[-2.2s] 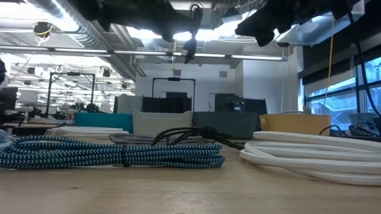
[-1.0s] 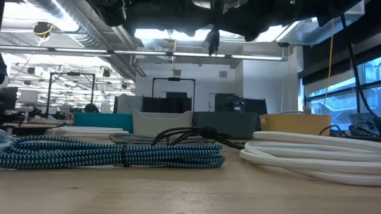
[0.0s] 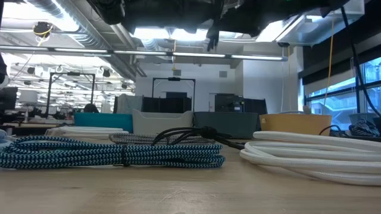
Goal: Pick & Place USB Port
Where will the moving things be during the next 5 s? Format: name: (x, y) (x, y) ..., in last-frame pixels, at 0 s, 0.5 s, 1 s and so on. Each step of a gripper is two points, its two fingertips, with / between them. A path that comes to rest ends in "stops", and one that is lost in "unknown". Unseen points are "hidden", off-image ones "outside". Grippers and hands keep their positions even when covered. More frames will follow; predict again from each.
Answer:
small black USB cable: (216, 21) (218, 17) (234, 34) (236, 62) (229, 98) hidden hidden hidden hidden hidden hidden
robot's left gripper: (221, 7)/(221, 6) outside (218, 30)/(218, 28) (203, 59)/(205, 56) (206, 53)/(205, 49) (206, 40)/(206, 36) (205, 40)/(205, 35) (203, 45)/(201, 41) (200, 49)/(199, 45) (191, 57)/(189, 53) (157, 59)/(153, 53)
robot's right gripper: (217, 26)/(218, 30) (199, 27)/(200, 31) (225, 56)/(225, 55) (234, 73)/(234, 73) (220, 108)/(220, 108) (226, 133)/(226, 133) (226, 134)/(228, 133) (226, 104)/(229, 104) (254, 33)/(256, 39) (289, 13)/(284, 29) (305, 75)/(296, 85)

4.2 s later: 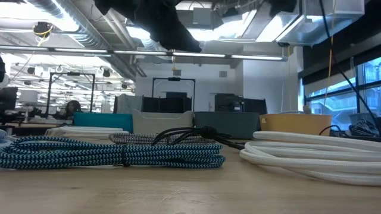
white coiled cable: (321, 158) (322, 157) (322, 156) (324, 149) (331, 121) (321, 90) (288, 57) (254, 24) (236, 12) (214, 24) (177, 43)
robot's left gripper: (199, 51)/(197, 47) (176, 61)/(173, 56) (154, 56)/(149, 50) (154, 56)/(151, 52) (153, 58)/(150, 54) (176, 42)/(174, 38) outside outside outside outside (169, 54)/(169, 55)
robot's right gripper: (272, 5)/(271, 17) (310, 38)/(299, 56) (302, 110)/(294, 115) (316, 159)/(308, 159) (350, 139)/(349, 139) (288, 57)/(288, 57) outside outside outside outside (259, 25)/(268, 17)

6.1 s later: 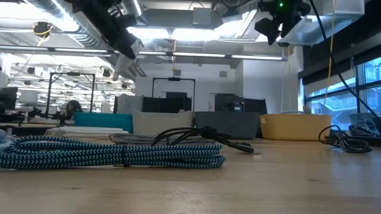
white coiled cable: (127, 59) (119, 73) (113, 86) (111, 95) (110, 105) (113, 115) (113, 119) stops
robot's left gripper: (134, 58)/(134, 58) (124, 64)/(124, 64) (122, 91)/(122, 91) (121, 102)/(121, 102) (119, 111)/(119, 111) (119, 118)/(119, 119) (113, 115)/(112, 121) (115, 115)/(114, 120) (122, 90)/(123, 93) (124, 55)/(122, 47) (140, 83)/(133, 74)
robot's right gripper: (270, 45)/(281, 38) (257, 45)/(267, 40) (254, 46)/(264, 42) stops

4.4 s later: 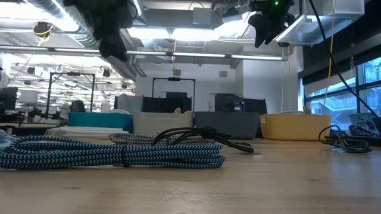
black-and-white braided cable: (162, 140) (162, 140) (162, 140) (161, 132) (159, 123) (158, 118) hidden hidden hidden hidden hidden
robot's left gripper: (126, 60)/(125, 54) (138, 74)/(132, 65) (152, 115)/(144, 109) (146, 153)/(139, 151) (135, 147)/(134, 147) (151, 93)/(151, 93) (154, 87)/(154, 87) (151, 113)/(151, 113) (150, 124)/(150, 126) (158, 87)/(157, 90) (149, 34)/(145, 29)
robot's right gripper: (256, 48)/(265, 45) (256, 48)/(265, 45) (254, 47)/(262, 43) (252, 47)/(260, 45) (252, 47)/(260, 45) (249, 45)/(258, 43) (244, 48)/(252, 47) (242, 49)/(249, 48) (243, 51)/(251, 49) (246, 53)/(253, 51) (243, 42)/(242, 52)

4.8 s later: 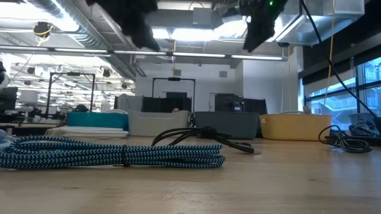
black USB cable with strap: (201, 139) (201, 139) (201, 139) (205, 130) (222, 90) (234, 59) (227, 77) (223, 103) hidden hidden hidden
robot's left gripper: (158, 50)/(156, 46) (147, 30)/(144, 26) (149, 29)/(146, 26) (149, 30)/(146, 26) (148, 30)/(145, 27) (147, 31)/(144, 29) stops
robot's right gripper: (244, 50)/(248, 52) (245, 40)/(233, 57) (245, 93)/(233, 100) (225, 143)/(217, 143) (240, 89)/(240, 89) (242, 58)/(242, 58) (233, 74)/(233, 74) (231, 108)/(231, 108) (231, 128)/(231, 128) (230, 128)/(232, 127) (225, 96)/(228, 95)

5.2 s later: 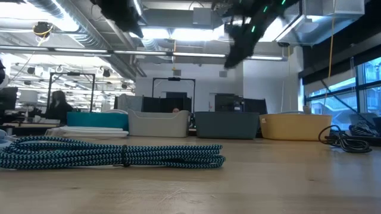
light blue coiled cable: (3, 140) (3, 140) (3, 140) (3, 140) (3, 140) (3, 140) (38, 129) (83, 102) (146, 52) (196, 14) (198, 23)
robot's left gripper: (142, 37)/(140, 35) (91, 37)/(86, 30) (51, 58)/(40, 53) (32, 115)/(13, 115) (13, 121)/outside (7, 150)/outside (18, 142)/(8, 142) (142, 104)/(140, 106) (187, 46)/(186, 47) (200, 18)/(200, 17) (199, 26)/(199, 25)
robot's right gripper: (224, 68)/(226, 69) (239, 28)/(238, 34) (241, 30)/(240, 35) (241, 30)/(240, 35) (241, 30)/(240, 35) (241, 30)/(240, 35) (241, 30)/(240, 35) (242, 30)/(241, 35) (251, 50)/(250, 53) (226, 53)/(225, 57) (218, 39)/(215, 43)

